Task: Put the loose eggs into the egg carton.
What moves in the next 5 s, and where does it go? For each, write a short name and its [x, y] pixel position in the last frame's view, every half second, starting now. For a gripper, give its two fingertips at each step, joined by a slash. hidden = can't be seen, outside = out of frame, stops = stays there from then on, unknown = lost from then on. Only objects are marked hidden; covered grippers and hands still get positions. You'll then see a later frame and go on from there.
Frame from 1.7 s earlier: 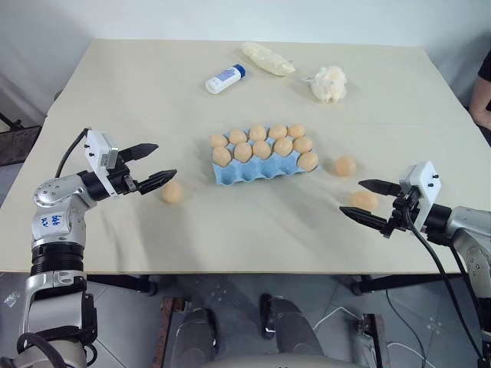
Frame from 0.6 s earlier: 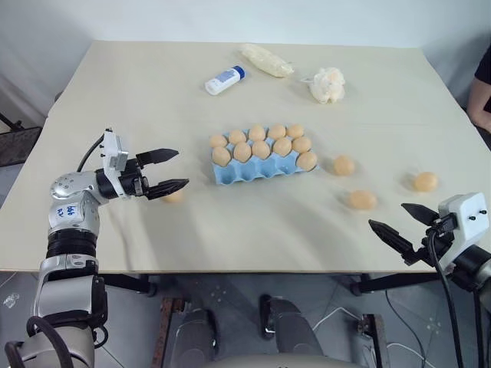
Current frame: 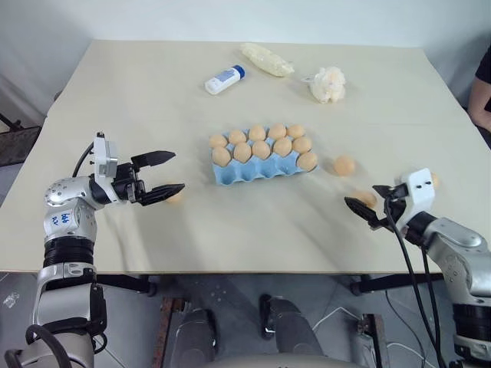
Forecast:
brown egg: [363, 200] [342, 181] [322, 161] [299, 147] [291, 154] [283, 161] [286, 161] [287, 161] [287, 161] [284, 160] [283, 159]
left gripper: [176, 154]/[186, 185] [178, 160]/[187, 191] [181, 166]/[188, 197] [183, 169]/[189, 202] [184, 170]/[191, 202] [186, 170]/[192, 202] [184, 167]/[191, 199] [183, 165]/[192, 197] [182, 162]/[191, 194] [179, 162]/[189, 194] [176, 165]/[187, 197]
right gripper: [344, 198]/[372, 186] [323, 178]/[345, 167] [303, 157]/[318, 149] [282, 142]/[292, 134] [275, 148]/[292, 133] [269, 154]/[293, 132] [320, 173]/[347, 154] [371, 190]/[403, 174] [372, 174]/[405, 163] [333, 159]/[362, 151] [318, 158]/[341, 151]

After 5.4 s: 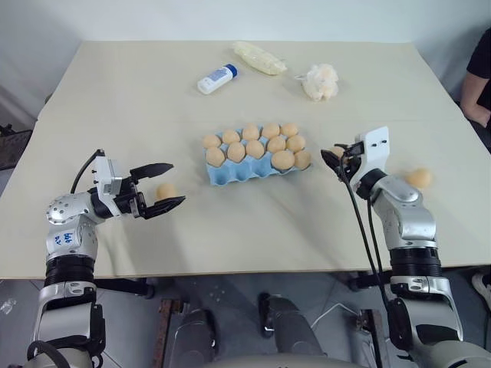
brown egg: [336, 156] [289, 144] [266, 161] [262, 166] stops
brown egg: [420, 179] [419, 178] [420, 178] [421, 179] [422, 180] [420, 179] [421, 178] [420, 175] [411, 161] [353, 143] [249, 136]
left gripper: [174, 166]/[186, 197] [173, 167]/[185, 199] [170, 170]/[182, 203] [170, 170]/[182, 202] [170, 169]/[182, 201] [171, 169]/[182, 201] [176, 164]/[186, 197] [175, 165]/[186, 198] [173, 168]/[185, 201] [170, 169]/[183, 202] [163, 167]/[177, 199]
right gripper: [321, 150]/[335, 144] [272, 140]/[286, 130] [246, 155]/[269, 138] [279, 169]/[305, 149] [345, 192]/[373, 174] [402, 209]/[437, 199] [414, 174]/[450, 173] [402, 162]/[430, 159] [393, 154]/[420, 150] [335, 141]/[362, 135] [232, 140]/[257, 126]

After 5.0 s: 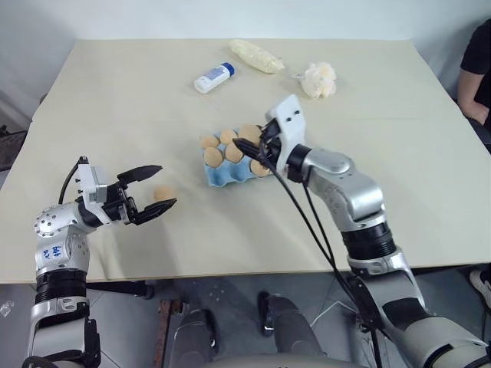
brown egg: hidden hidden hidden [277, 162] [277, 162] [277, 162] [279, 162] [281, 162] [287, 163] stops
brown egg: [249, 136] [239, 156] [236, 169] [235, 171] [234, 171] [235, 171] [237, 171] [239, 170] [245, 170] stops
brown egg: [164, 195] [161, 196] [161, 196] [160, 197] [159, 197] [160, 197] [162, 196] [165, 189] [175, 160] [214, 148] [227, 160]
left gripper: [163, 167]/[177, 199] [160, 169]/[175, 201] [159, 167]/[175, 199] [132, 169]/[155, 197] [75, 190]/[109, 208] [74, 195]/[112, 207] [117, 183]/[152, 194] [155, 178]/[182, 187] [166, 157]/[188, 164] [208, 143]/[224, 156] [214, 142]/[230, 160]
right gripper: [232, 140]/[257, 126] [223, 157]/[246, 143] [221, 163]/[242, 141] [261, 176]/[278, 147] [307, 195]/[319, 162] [319, 200]/[328, 166] [315, 197]/[323, 161] [313, 196]/[322, 161] [315, 197]/[325, 162] [317, 198]/[329, 164] [321, 199]/[334, 165]

